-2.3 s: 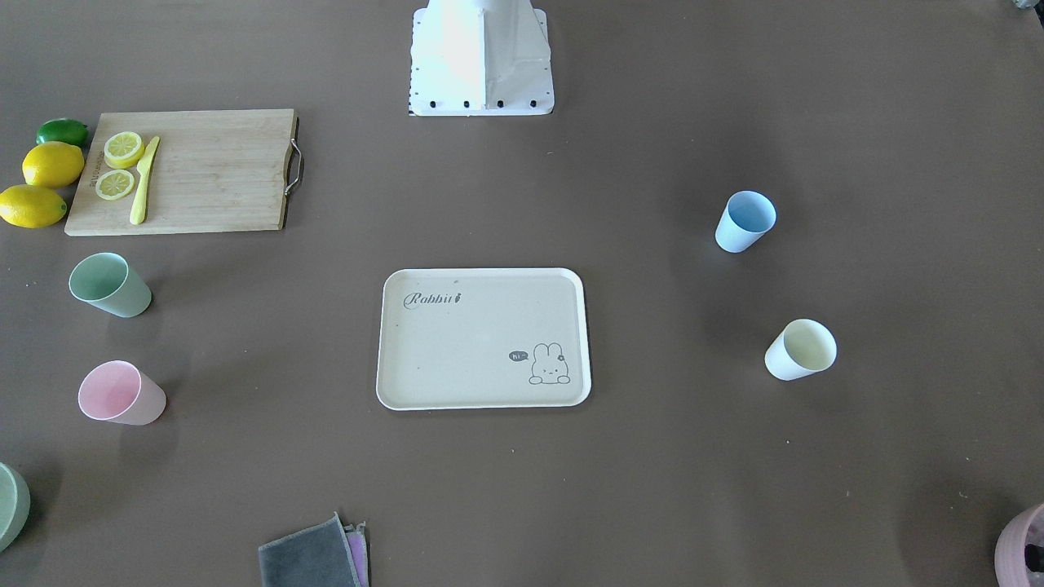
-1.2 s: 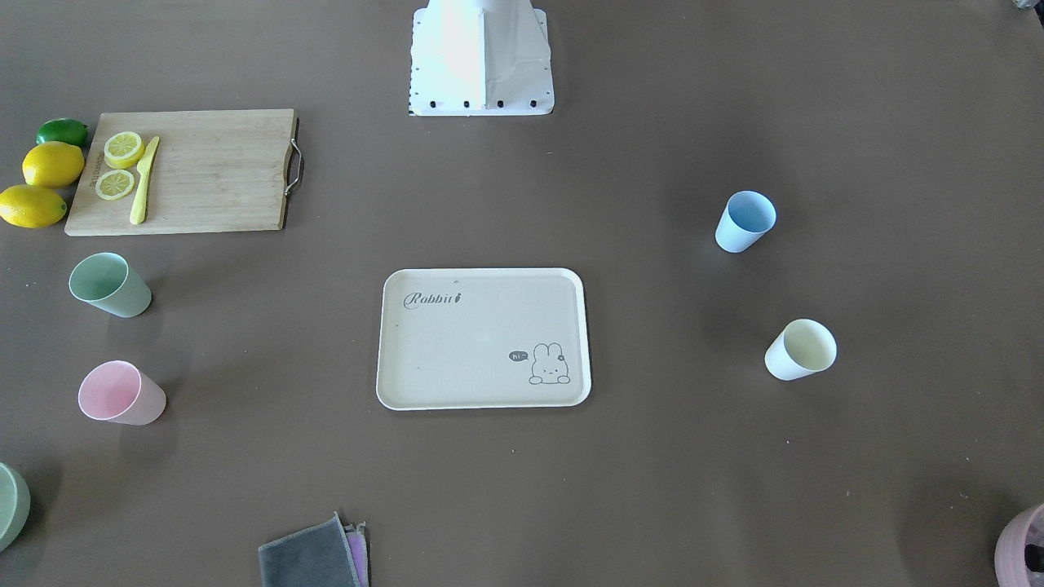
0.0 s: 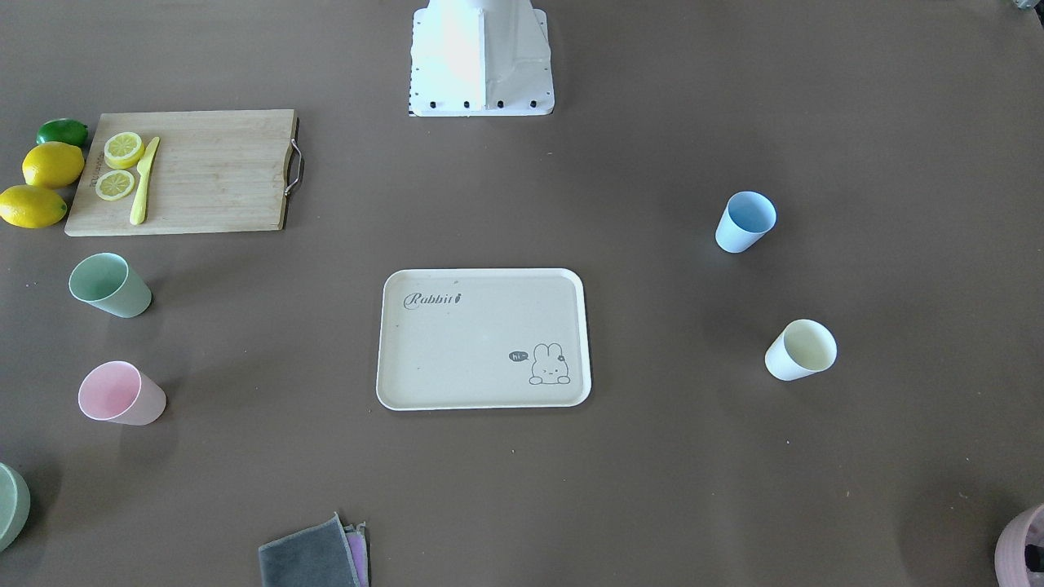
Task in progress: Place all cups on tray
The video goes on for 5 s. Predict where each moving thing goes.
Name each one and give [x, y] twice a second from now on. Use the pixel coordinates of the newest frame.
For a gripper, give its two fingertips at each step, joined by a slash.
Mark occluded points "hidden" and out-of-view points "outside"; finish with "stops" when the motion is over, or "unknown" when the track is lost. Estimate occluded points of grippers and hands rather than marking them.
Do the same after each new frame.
cream cup: [801, 349] [801, 349] [801, 349] [801, 349] [795, 351] [758, 358] [676, 355] [595, 352] [544, 350] stops
robot's left gripper: outside [1039, 333]/[976, 312] [923, 350]/[867, 333] [864, 362]/[808, 347] [826, 366]/[787, 356] [772, 375]/[769, 374] [652, 371]/[650, 370] [578, 369]/[576, 369] [562, 361]/[551, 359] [654, 380]/[590, 366] [795, 392]/[729, 372]
robot's right gripper: outside [20, 311]/outside [99, 331]/[23, 338] [111, 332]/[35, 339] [113, 331]/[37, 339] [113, 332]/[37, 340] [115, 331]/[39, 339] [117, 331]/[42, 339] [118, 331]/[43, 339] [123, 341]/[49, 348] [123, 389]/[49, 398]

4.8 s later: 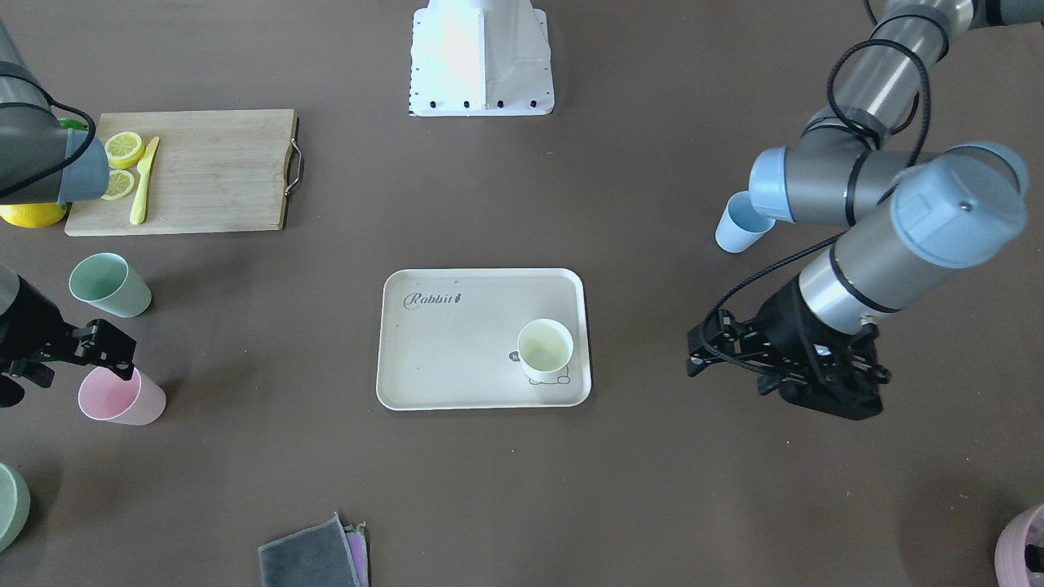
pink cup: [121, 393] [122, 393] [123, 393] [124, 393] [197, 397] [346, 372] [400, 359] [414, 355] stops
blue cup: [746, 222] [746, 222] [746, 222] [746, 222] [746, 222] [746, 222] [746, 222] [746, 222] [746, 222] [738, 222] [723, 222]
robot's left gripper: [751, 388]/[686, 369] [805, 393]/[739, 373] [805, 394]/[740, 374] [808, 397]/[742, 377] [811, 398]/[744, 379] [811, 398]/[744, 379] [811, 398]/[744, 378] [814, 388]/[748, 369] [839, 305]/[780, 288] [822, 242]/[769, 227] [793, 231]/[745, 218]
robot's right gripper: [127, 372]/[52, 379] [118, 393]/[47, 401] [114, 389]/[63, 395] [113, 390]/[107, 390] [169, 402]/[166, 402] [331, 373]/[329, 373] [396, 349]/[388, 348] [407, 361]/[347, 356] [307, 394]/[236, 393] [167, 384]/[89, 391] [103, 364]/[22, 375]

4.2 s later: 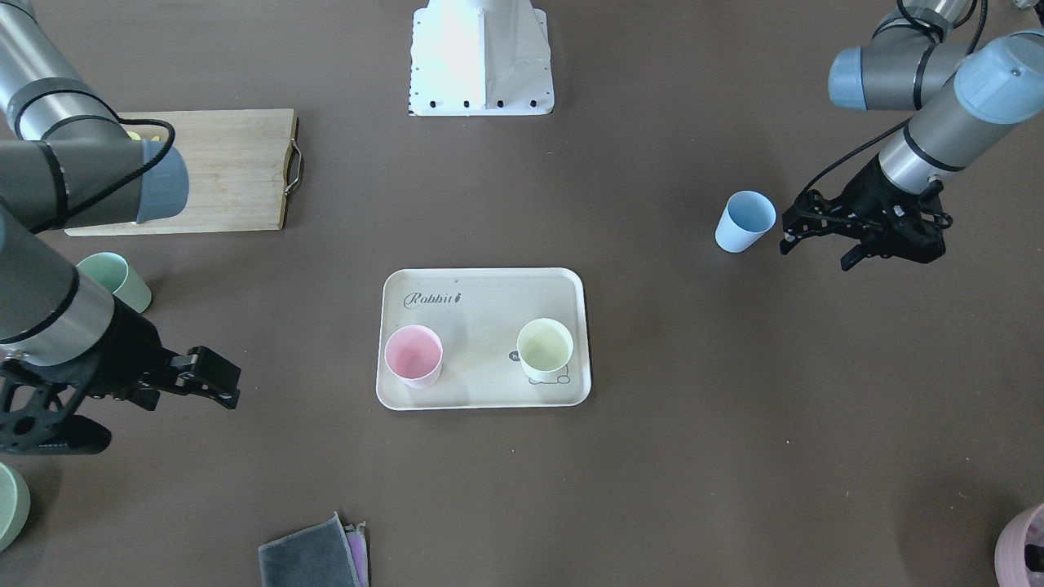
blue cup: [746, 222] [731, 222] [716, 222] [701, 222] [599, 262] [557, 281] [550, 287] [543, 293] stops
green cup: [109, 284] [109, 284] [109, 284] [109, 284] [109, 284] [109, 284] [109, 284] [109, 284] [110, 282] [112, 280] [149, 286]
robot's left gripper: [838, 268]/[782, 252] [807, 235]/[756, 220] [773, 231]/[748, 224] [716, 234]/[715, 233] [613, 264]/[612, 264] [561, 295]/[560, 294] [577, 299]/[540, 292] [722, 331]/[656, 315] [848, 349]/[777, 328] stops
robot's right gripper: [234, 400]/[160, 402] [128, 369]/[48, 379] [94, 362]/[14, 374] [69, 343]/outside [44, 310]/outside [40, 303]/outside [36, 298]/outside [44, 277]/outside [82, 272]/[19, 275] [97, 282]/[72, 284] [121, 293]/[117, 293]

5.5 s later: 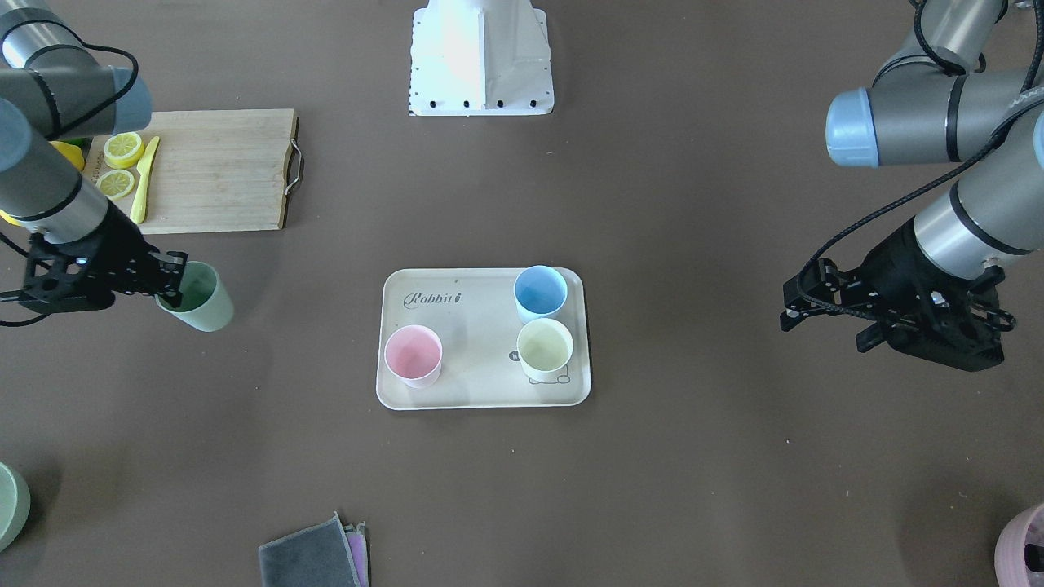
green cup: [194, 295] [271, 296] [349, 296] [426, 297] stops
robot's left gripper: [853, 346]/[782, 325] [850, 345]/[780, 325] [849, 344]/[779, 324] [897, 338]/[827, 318] outside/[1004, 286] outside outside outside stops
robot's right gripper: [264, 302]/[260, 302] [391, 301]/[388, 300] [417, 299]/[391, 297] [331, 338]/[264, 336] [70, 342]/outside outside outside outside stops

